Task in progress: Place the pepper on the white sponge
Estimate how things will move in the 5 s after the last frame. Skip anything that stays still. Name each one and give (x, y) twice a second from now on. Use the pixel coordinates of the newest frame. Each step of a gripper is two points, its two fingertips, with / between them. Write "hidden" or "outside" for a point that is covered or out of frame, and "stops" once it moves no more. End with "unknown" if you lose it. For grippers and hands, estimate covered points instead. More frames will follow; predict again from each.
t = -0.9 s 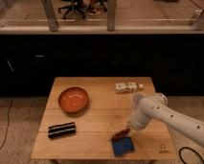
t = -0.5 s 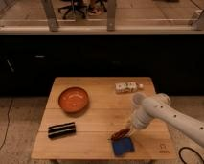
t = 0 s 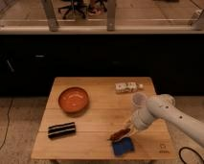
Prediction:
dark red pepper: (120, 134) (119, 134) (119, 135) (119, 136) (120, 138) (122, 141) (123, 143) (123, 144) stops
robot's right gripper: (127, 130)/(127, 129) (127, 130)/(126, 129) (126, 130)/(126, 129) (126, 131)/(126, 129) (128, 133)/(127, 132) (131, 137)/(130, 135) (131, 138)/(130, 137) (130, 140)/(130, 139) (130, 141)/(130, 140) (130, 141)/(130, 140) (131, 145)/(128, 138)

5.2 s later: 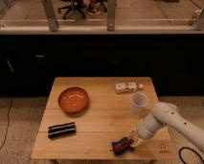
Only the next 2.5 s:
dark red pepper: (123, 145) (122, 143) (121, 141) (121, 139) (118, 137) (118, 136)
robot's right gripper: (133, 148)/(127, 135) (136, 153)/(125, 130) (136, 153)/(125, 130) (136, 153)/(125, 130) (137, 151)/(126, 128) (138, 150)/(127, 127)

